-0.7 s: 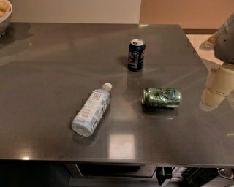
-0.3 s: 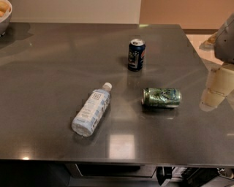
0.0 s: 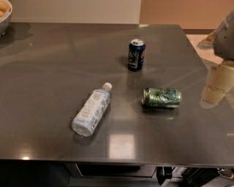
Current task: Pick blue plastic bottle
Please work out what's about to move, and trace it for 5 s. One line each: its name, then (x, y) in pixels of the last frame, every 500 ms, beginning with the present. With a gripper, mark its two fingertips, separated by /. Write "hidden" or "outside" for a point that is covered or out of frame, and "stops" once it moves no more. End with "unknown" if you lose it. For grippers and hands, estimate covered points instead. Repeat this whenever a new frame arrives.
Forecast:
blue plastic bottle: (92, 111) (92, 111) (92, 111) (92, 111) (92, 111) (92, 111) (92, 111) (92, 111) (91, 110) (90, 107) (88, 101)
robot gripper: (199, 46)/(206, 106) (174, 44)/(190, 101) (149, 44)/(172, 100) (122, 52)/(150, 105) (99, 62)/(133, 110) (81, 74)/(122, 116) (69, 86)/(116, 122) (65, 93)/(115, 123) (71, 101)/(107, 120) (77, 104)/(98, 115) (75, 96)/(98, 108)

